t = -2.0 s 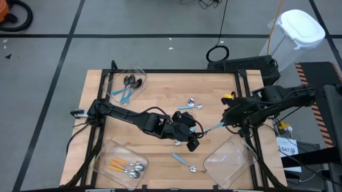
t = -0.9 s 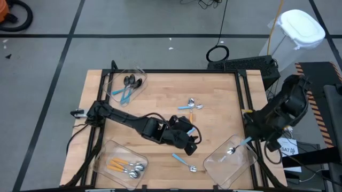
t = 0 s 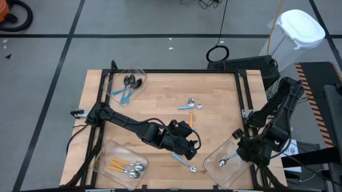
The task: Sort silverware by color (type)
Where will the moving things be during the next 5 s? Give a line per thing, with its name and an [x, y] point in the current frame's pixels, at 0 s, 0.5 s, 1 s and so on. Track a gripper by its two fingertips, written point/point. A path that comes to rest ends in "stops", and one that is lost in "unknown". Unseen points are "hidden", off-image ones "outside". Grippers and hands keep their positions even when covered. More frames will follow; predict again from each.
blue-handled spoon: [229, 158] [226, 163] [224, 164] [223, 164] [220, 164] stops
robot's left gripper: [192, 133]/[198, 141] [192, 132]/[198, 141] [193, 132]/[198, 141] [194, 134]/[200, 142] [194, 134]/[199, 142] [193, 134]/[199, 142] [192, 138]/[197, 147] [190, 145]/[194, 155] [189, 156]/[192, 166] [189, 159]/[189, 170] [188, 155]/[187, 165]
robot's right gripper: [239, 154]/[238, 151] [235, 158]/[233, 156] [232, 159]/[230, 157] [229, 160]/[228, 158] [228, 159]/[225, 157] [228, 159]/[226, 156] [228, 165]/[225, 161] [223, 165]/[221, 161] [221, 170]/[220, 166] [220, 174]/[219, 171] [225, 178]/[223, 174]

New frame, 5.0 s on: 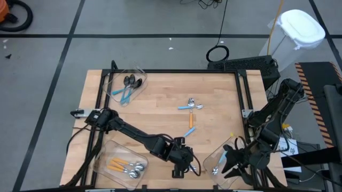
blue-handled spoon: [184, 163] [184, 163] [184, 163] [184, 163] [184, 163] [184, 163] hidden hidden [190, 156] [194, 153] [198, 149]
robot's left gripper: [188, 155]/[187, 165] [184, 158]/[184, 168] [187, 157]/[186, 166] [185, 157]/[183, 165] [184, 157]/[181, 165] [183, 159]/[182, 162] [183, 160]/[183, 161] [184, 157]/[184, 158] [182, 154]/[182, 155] [183, 154]/[183, 155] [191, 151]/[192, 151]
robot's right gripper: [225, 178]/[223, 174] [225, 178]/[223, 173] [225, 177]/[223, 173] [227, 179]/[225, 175] [220, 173]/[219, 169] [220, 172]/[219, 168] [220, 172]/[219, 168] [220, 172]/[219, 167] [217, 167]/[216, 163] [218, 165]/[217, 160] [223, 152]/[222, 148]

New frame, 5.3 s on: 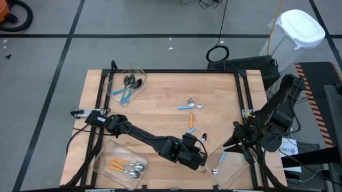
blue-handled spoon: [201, 147] [209, 138] [213, 126] [214, 121] [214, 119] [214, 120] [213, 122] [215, 124] [219, 128] [224, 137] [227, 143]
robot's left gripper: [199, 149]/[199, 149] [208, 143]/[208, 143] [213, 129]/[214, 129] [216, 123]/[216, 123] [215, 121]/[215, 121] [215, 121]/[215, 121] [214, 122]/[215, 122] [213, 129]/[217, 131] [208, 133]/[211, 137] [213, 136]/[213, 142] [216, 132]/[215, 143]
robot's right gripper: [225, 151]/[224, 147] [226, 148]/[226, 144] [224, 139]/[224, 135] [221, 138]/[224, 131] [217, 134]/[220, 127] [212, 132]/[216, 126] [214, 129]/[214, 128] [220, 134]/[220, 133] [226, 134]/[226, 134] [234, 146]/[234, 145] [239, 155]/[239, 154]

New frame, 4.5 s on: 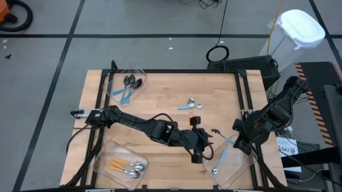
blue-handled spoon: [224, 137] [227, 143] [227, 148] [221, 147] [218, 149] [217, 150] [216, 151] [215, 150] [216, 146] [219, 148] [220, 150]
robot's left gripper: [213, 136]/[213, 142] [216, 132]/[215, 143] [219, 137]/[218, 150] [218, 135]/[218, 147] [212, 141]/[211, 147] [211, 147]/[211, 148] [210, 149]/[210, 149] [210, 149]/[210, 149] [211, 148]/[211, 148] [214, 153]/[214, 153] [215, 155]/[215, 155]
robot's right gripper: [234, 146]/[234, 145] [239, 155]/[239, 154] [240, 155]/[240, 155] [228, 152]/[228, 151] [223, 155]/[224, 154] [223, 156]/[223, 155] [222, 156]/[223, 154] [224, 152]/[226, 149] [228, 143]/[228, 139] [231, 141]/[228, 133] [238, 147]/[233, 139]

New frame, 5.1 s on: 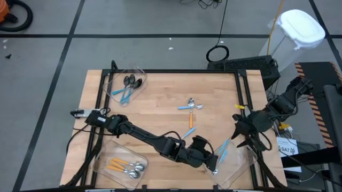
blue-handled spoon: [220, 150] [224, 155] [226, 158] [227, 159] [229, 160] [229, 161] [228, 162] [227, 164] [225, 165] [224, 166] [222, 165]
robot's left gripper: [217, 157]/[217, 157] [223, 162]/[223, 163] [224, 164]/[224, 164] [224, 164]/[224, 164] [222, 155]/[225, 157] [221, 153]/[225, 157] [223, 150]/[226, 155] [222, 150]/[225, 156] stops
robot's right gripper: [237, 147]/[232, 140] [237, 153]/[231, 146] [231, 153]/[228, 148] [233, 153]/[231, 151] [237, 155]/[235, 153] [241, 152]/[240, 150] [241, 154]/[239, 152] [237, 158]/[235, 156] [234, 160]/[232, 158] stops

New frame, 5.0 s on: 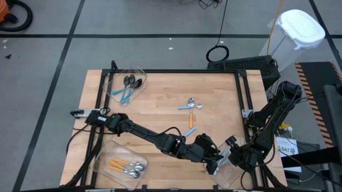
robot's left gripper: [221, 152]/[224, 157] [218, 153]/[222, 158] [218, 154]/[221, 159] [218, 154]/[221, 159] [218, 155]/[221, 160] [216, 154]/[219, 159] [204, 150]/[209, 154] [191, 139]/[195, 142] [181, 140]/[185, 143] [181, 134]/[184, 137] [181, 134]/[185, 138]
robot's right gripper: [232, 159]/[231, 156] [232, 160]/[230, 157] [231, 159]/[229, 157] [231, 160]/[229, 156] [234, 164]/[231, 159] [231, 165]/[229, 160] [231, 168]/[230, 162] [229, 168]/[228, 162] [225, 153]/[223, 147] stops

